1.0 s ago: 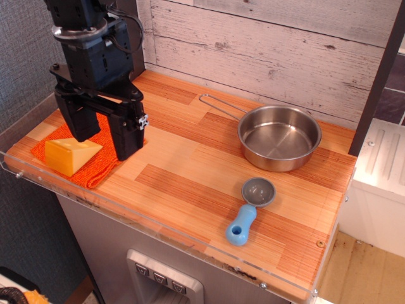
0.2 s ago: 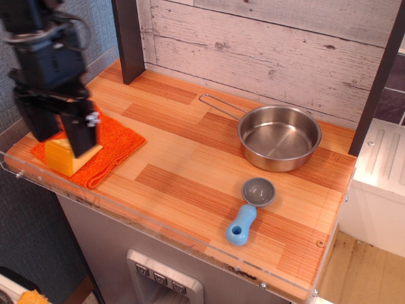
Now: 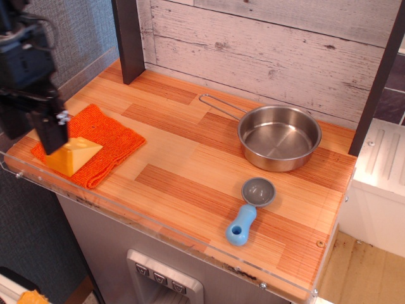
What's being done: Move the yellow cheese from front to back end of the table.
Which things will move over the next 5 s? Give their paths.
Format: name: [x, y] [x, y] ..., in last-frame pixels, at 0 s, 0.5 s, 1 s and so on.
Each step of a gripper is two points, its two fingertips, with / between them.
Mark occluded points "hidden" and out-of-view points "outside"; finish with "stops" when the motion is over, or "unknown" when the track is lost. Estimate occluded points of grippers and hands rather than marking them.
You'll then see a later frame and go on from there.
yellow cheese wedge: [71, 155] [71, 155] [71, 155] [71, 155] [70, 156] [59, 159] [58, 160] [67, 140] [89, 72] [116, 88] [128, 104]
black robot gripper: [18, 136]/[56, 150] [18, 138]/[60, 154] [51, 138]/[91, 156] [59, 135]/[95, 155] [62, 141]/[96, 163] [42, 151]/[73, 173] [36, 155]/[67, 175] [46, 132]/[76, 154] [68, 65]/[100, 85] [95, 79]/[125, 97] [109, 89]/[139, 105]

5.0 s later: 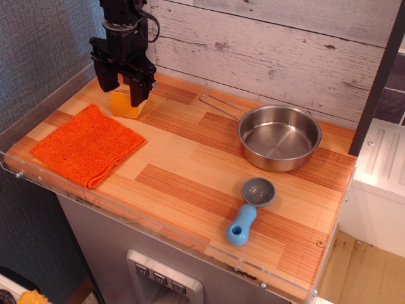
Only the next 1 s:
black robot gripper: [109, 89]/[139, 105] [121, 77]/[156, 93] [137, 58]/[179, 73]

